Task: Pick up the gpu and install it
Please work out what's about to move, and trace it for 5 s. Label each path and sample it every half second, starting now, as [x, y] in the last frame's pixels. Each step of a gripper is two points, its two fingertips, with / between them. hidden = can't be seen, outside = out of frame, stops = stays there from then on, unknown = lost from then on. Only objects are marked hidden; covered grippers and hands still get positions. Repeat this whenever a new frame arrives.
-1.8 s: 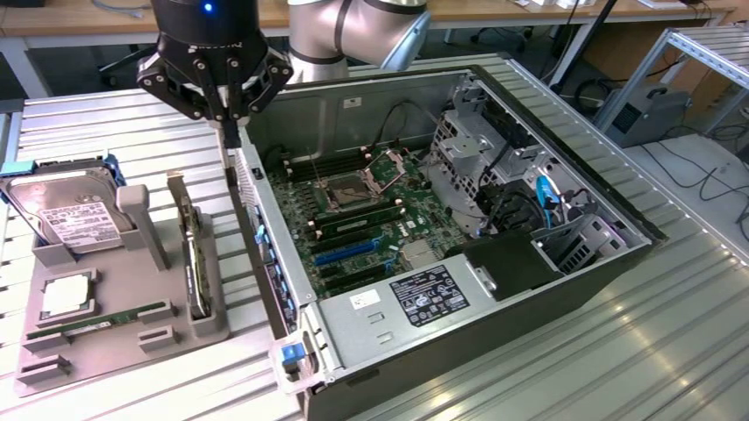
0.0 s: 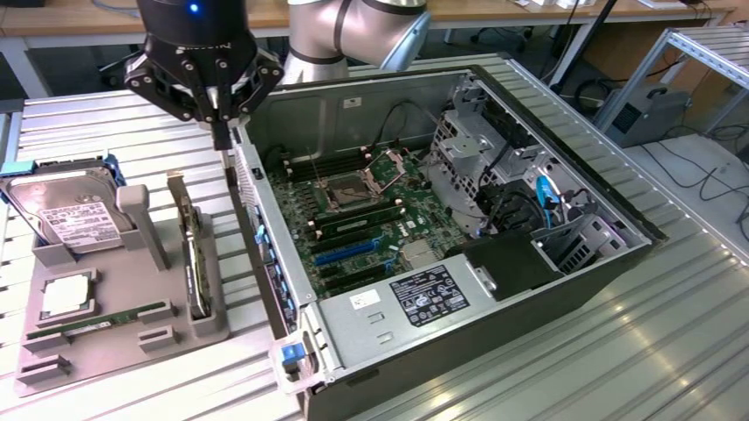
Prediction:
gripper: [224, 143]/[223, 144] [222, 144]/[221, 144] [220, 144]/[219, 144] [218, 145]/[217, 145] [216, 145]/[215, 145] [214, 145]/[213, 145] [211, 146]/[210, 146] [209, 146]/[208, 146] [207, 147]/[206, 147] [204, 147]/[203, 147] [200, 148]/[200, 148]

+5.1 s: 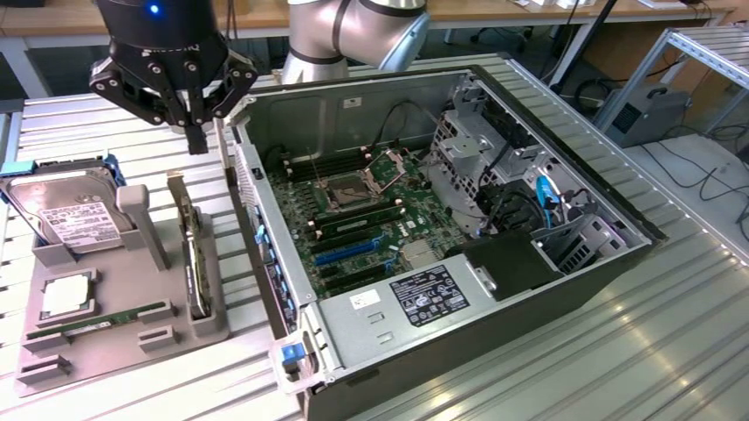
gripper: [200, 148]/[199, 148] [195, 148]/[195, 149] [192, 149]/[191, 149] [188, 150]/[187, 150] [182, 151]/[181, 151] [178, 151]/[177, 152] [175, 152]/[174, 152] [170, 153]/[169, 153] [164, 154]/[164, 154] [161, 156]/[161, 156] [162, 161]/[161, 161]

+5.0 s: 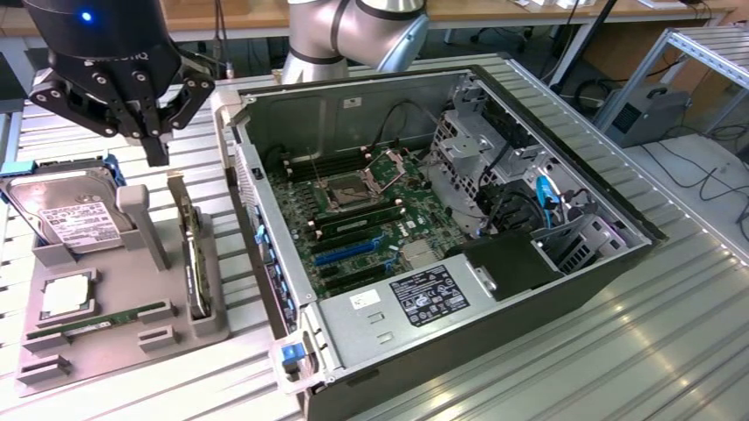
gripper: [162, 161]/[161, 161] [163, 166]/[162, 166] [164, 172]/[163, 172] [165, 179]/[164, 179] [166, 185]/[165, 185] [167, 192]/[166, 192] [168, 196]/[167, 196] [168, 198]/[167, 199] [173, 198]/[162, 199] [193, 200]/[146, 209] [198, 218]/[155, 226]

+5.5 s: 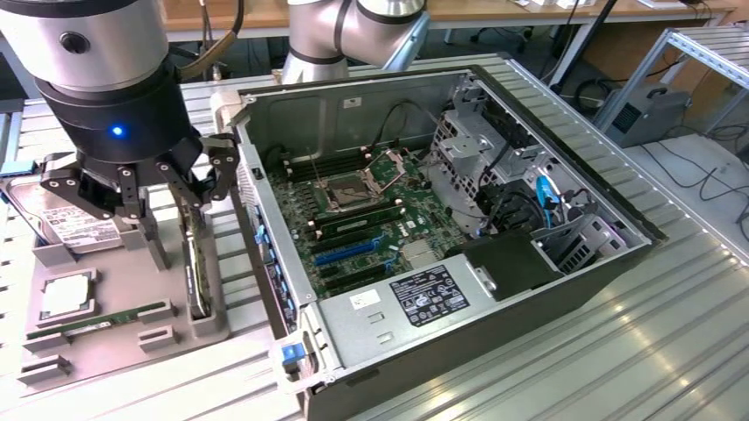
gripper: [200, 224]/[158, 233] [201, 227]/[159, 235] [202, 230]/[160, 238] [202, 232]/[161, 240] [203, 233]/[162, 242] stops

